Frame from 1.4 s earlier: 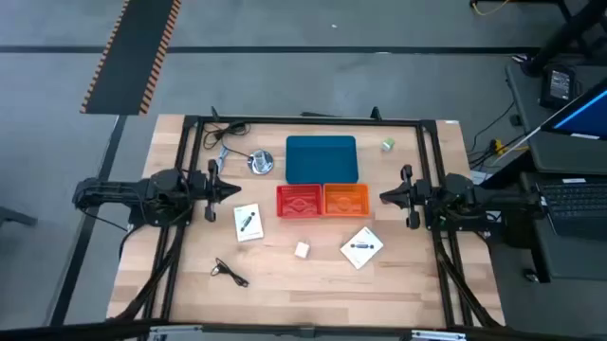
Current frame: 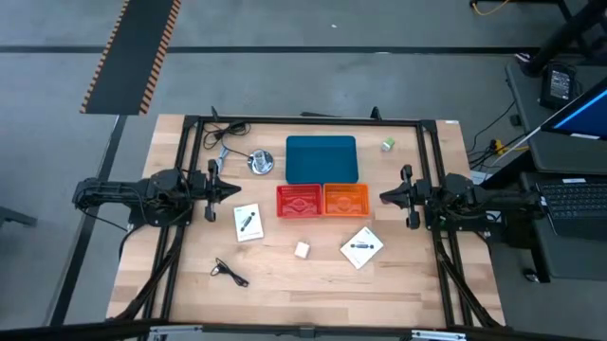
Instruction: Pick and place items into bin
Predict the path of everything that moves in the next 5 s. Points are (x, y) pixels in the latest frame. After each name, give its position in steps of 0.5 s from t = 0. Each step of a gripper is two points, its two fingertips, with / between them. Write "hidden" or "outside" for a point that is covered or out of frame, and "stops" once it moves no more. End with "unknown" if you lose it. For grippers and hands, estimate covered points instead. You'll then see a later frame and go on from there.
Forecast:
robot's left gripper: (241, 189)/(241, 190) (241, 189)/(241, 190) (241, 189)/(241, 190) (241, 189)/(241, 190) (241, 189)/(241, 189) (241, 189)/(241, 189) (240, 177)/(240, 177) (243, 173)/(243, 173) (251, 175)/(251, 175) (257, 188)/(257, 188) (254, 199)/(254, 199)
robot's right gripper: (380, 195)/(380, 195) (380, 195)/(380, 195) (380, 195)/(380, 195) (380, 195)/(380, 195) (380, 195)/(380, 195) (380, 195)/(380, 195) (380, 189)/(380, 189) (380, 179)/(380, 179) (376, 172)/(376, 172) (358, 184)/(358, 184) (345, 195)/(345, 195)

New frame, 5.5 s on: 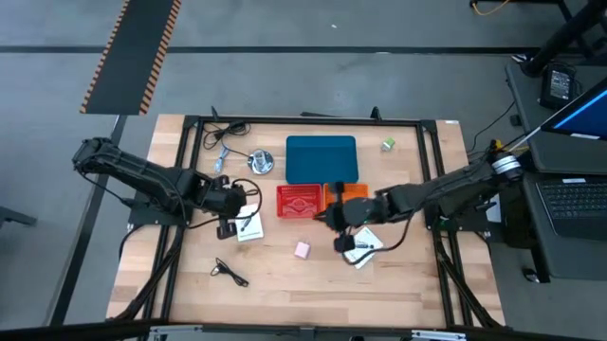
robot's right gripper: (313, 217)/(313, 217) (288, 232)/(287, 225) (274, 243)/(271, 232) (268, 248)/(265, 236) stops

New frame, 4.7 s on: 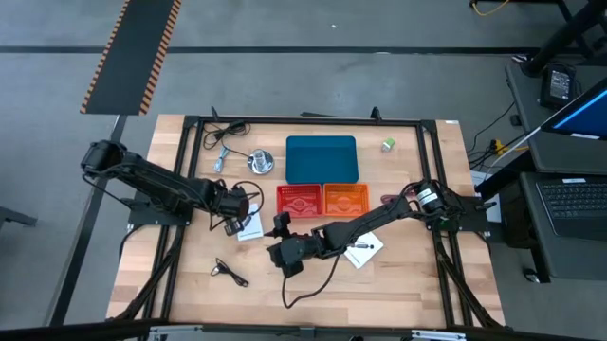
white product box: (249, 223) (248, 222) (248, 222) (248, 222) (248, 222) (249, 222) (250, 223) (255, 220) (268, 209) (303, 189) (325, 176)
robot's left gripper: (235, 211)/(236, 211) (235, 210)/(235, 211) (235, 211)/(235, 212) (235, 212)/(235, 212) (236, 213)/(236, 213) (238, 215)/(238, 215) (238, 215)/(238, 215) (241, 213)/(241, 213) (247, 202)/(247, 202) (255, 200)/(255, 200) (257, 200)/(257, 200)
robot's right gripper: (268, 248)/(265, 236) (268, 248)/(265, 236) (266, 244)/(265, 232) (262, 246)/(260, 234) (259, 239)/(257, 228) (258, 234)/(256, 226) (257, 231)/(257, 229) (259, 231)/(259, 230) (273, 216)/(273, 216) (307, 200)/(307, 200) (331, 188)/(331, 188)

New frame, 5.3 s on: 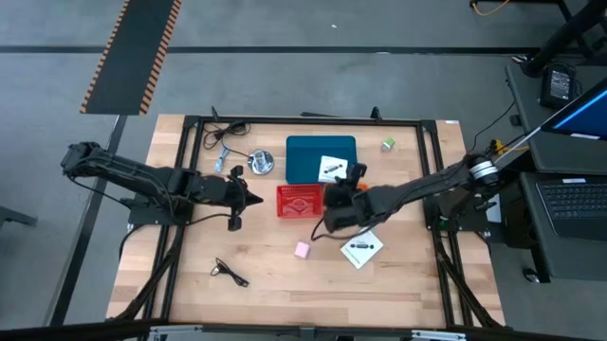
white product box: (333, 170) (337, 162) stops
robot's right gripper: (336, 180)/(336, 180) (339, 168)/(339, 168) (339, 161)/(339, 161) (337, 159)/(337, 159) (339, 158)/(339, 158) (341, 156)/(341, 156) (341, 158)/(342, 155) (343, 164)/(344, 157) (337, 163)/(337, 163) (331, 190)/(331, 190) (320, 197)/(320, 197)

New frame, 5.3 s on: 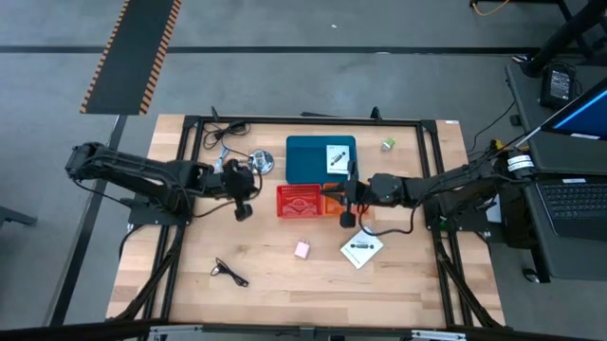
bundled white cable: (221, 160) hidden (221, 160) (221, 160) (221, 160) (221, 160) (220, 160) (222, 154) (230, 153) (249, 172) (267, 190)
robot's left gripper: (257, 189)/(257, 189) (239, 162)/(239, 162) (227, 149)/(233, 153) (216, 152)/(224, 155) (217, 158)/(225, 162) (217, 162)/(224, 165) (221, 165)/(222, 165) (221, 159)/(222, 160) (231, 156)/(232, 156) (259, 175)/(259, 176) (270, 197)/(270, 198)

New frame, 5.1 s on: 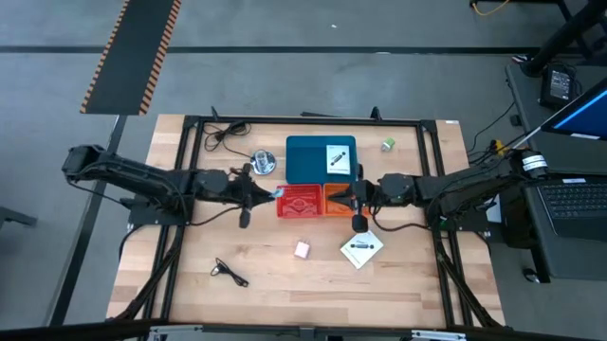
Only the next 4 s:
bundled white cable: (272, 195) (295, 197) (304, 196) (304, 199) (303, 202) stops
robot's left gripper: (276, 197)/(276, 198) (292, 197)/(292, 198) (297, 200)/(297, 201) (296, 203)/(296, 204) (295, 199)/(296, 202) (296, 201)/(297, 204) (297, 204)/(297, 205) (298, 217)/(298, 217) (309, 224)/(309, 224)

